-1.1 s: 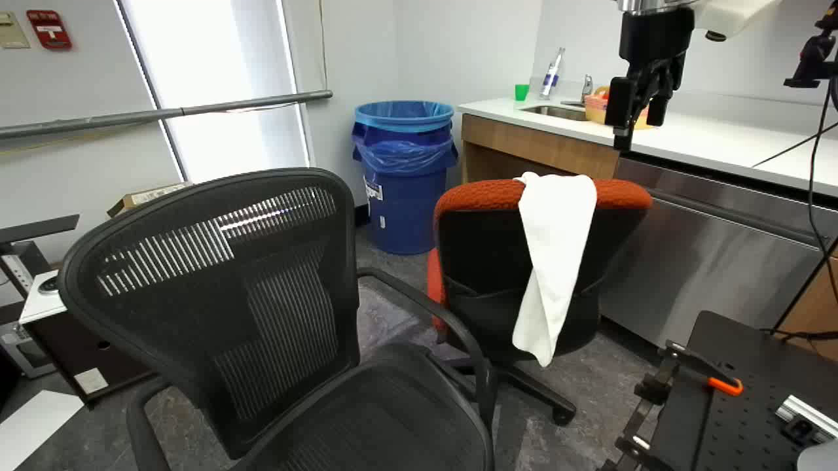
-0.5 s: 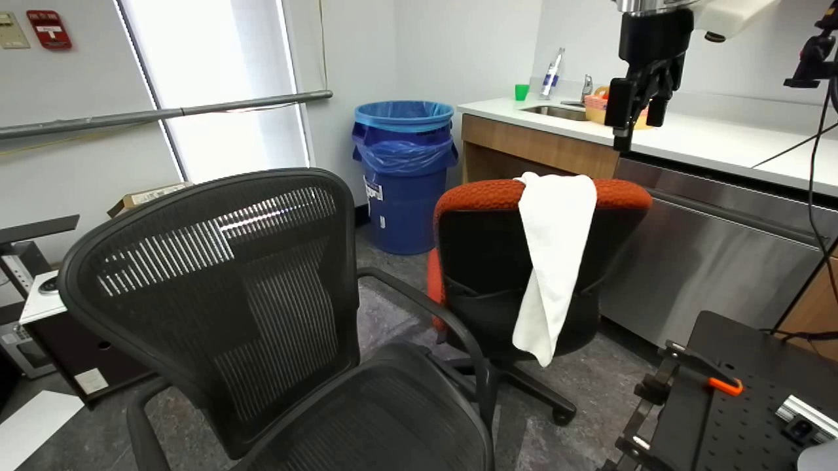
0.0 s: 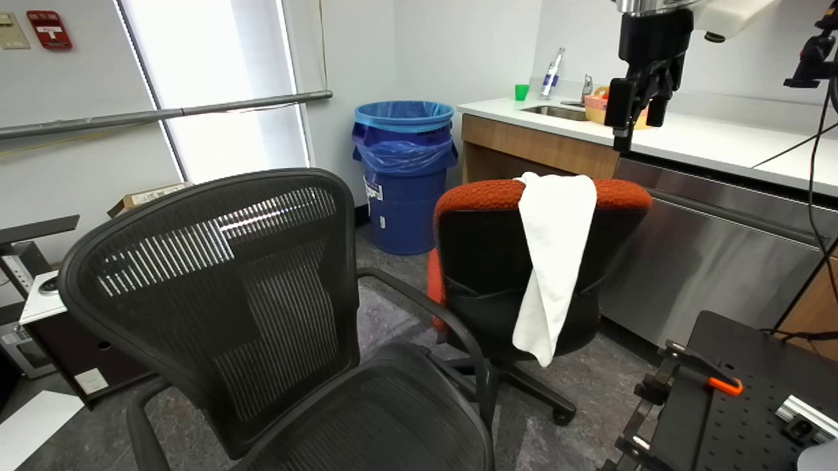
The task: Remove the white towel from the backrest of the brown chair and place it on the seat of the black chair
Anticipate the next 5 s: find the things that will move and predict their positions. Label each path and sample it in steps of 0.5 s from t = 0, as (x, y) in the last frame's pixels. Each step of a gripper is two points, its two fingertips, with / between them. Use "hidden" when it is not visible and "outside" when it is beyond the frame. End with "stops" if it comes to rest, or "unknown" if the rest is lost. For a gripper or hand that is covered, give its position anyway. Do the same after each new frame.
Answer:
black robot gripper: (622, 149)/(655, 127) (622, 149)/(655, 127) (622, 149)/(655, 127) (619, 150)/(651, 127) (572, 156)/(594, 132) (509, 169)/(522, 143) (502, 175)/(519, 150) (497, 184)/(523, 162) (516, 181)/(535, 166) (540, 178)/(548, 171) (558, 179)/(564, 175)

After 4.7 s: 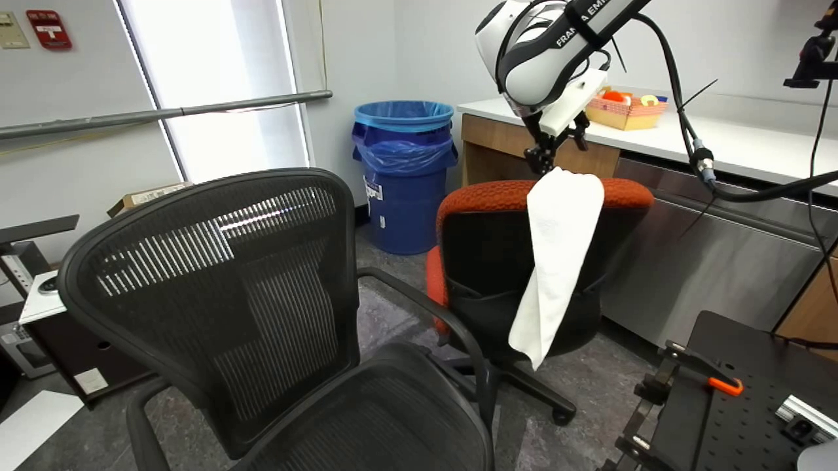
white towel: (558, 253) (574, 256) (574, 264) (574, 273) (574, 289) (576, 324) (568, 316) (555, 345) (511, 379) (476, 380) hidden
black robot gripper: (546, 177)/(553, 171) (564, 180)/(570, 176) (573, 186)/(578, 181) (581, 191)/(585, 186) (588, 200)/(592, 194) (594, 217)/(596, 210) (598, 250)/(600, 243) (578, 288)/(581, 281) (524, 291)/(529, 283) (481, 291)/(486, 283) (474, 276)/(480, 265)

